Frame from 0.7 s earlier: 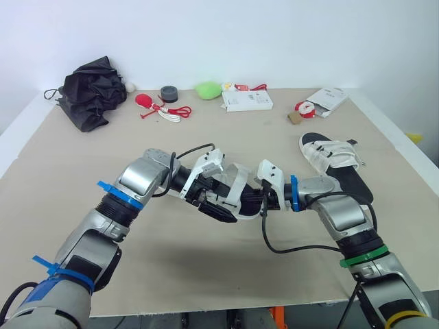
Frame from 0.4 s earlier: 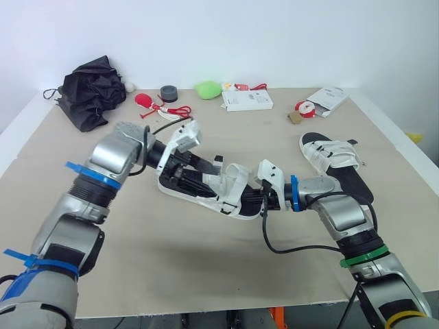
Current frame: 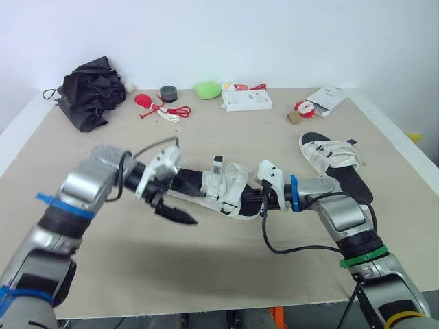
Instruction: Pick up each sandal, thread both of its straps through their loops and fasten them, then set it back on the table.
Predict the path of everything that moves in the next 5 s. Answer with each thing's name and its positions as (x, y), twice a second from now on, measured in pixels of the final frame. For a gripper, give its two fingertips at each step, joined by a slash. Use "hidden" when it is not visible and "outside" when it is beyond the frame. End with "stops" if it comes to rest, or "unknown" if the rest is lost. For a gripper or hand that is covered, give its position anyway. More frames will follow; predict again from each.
left gripper: (198, 223)/(191, 199) (222, 228)/(217, 206) (231, 229)/(225, 208) (236, 227)/(229, 210) (238, 228)/(232, 214) (229, 235)/(228, 227) (229, 226)/(229, 223) (242, 192)/(240, 194) (248, 175)/(246, 178) (244, 175)/(241, 179) (248, 164)/(238, 175)

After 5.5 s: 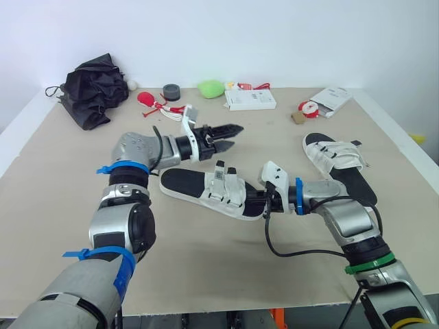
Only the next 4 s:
white sandal with black insole: (213, 193) (213, 194) (213, 194) (206, 182) (200, 170) (193, 158) (170, 155) (147, 151) (128, 148)
left gripper: (244, 128)/(235, 143) (194, 172)/(196, 162) (198, 207)/(198, 186) (201, 193)/(198, 176) (204, 179)/(198, 165) (207, 164)/(198, 155) (183, 158)/(172, 151) (159, 152)/(147, 147) (139, 147)/(127, 144)
right gripper: (231, 199)/(231, 196) (261, 193)/(262, 191) (258, 200)/(259, 197) (256, 200)/(257, 197) (255, 200)/(255, 197) (253, 199)/(254, 197) (251, 193)/(252, 190) (248, 186)/(249, 183) (246, 180)/(248, 178)

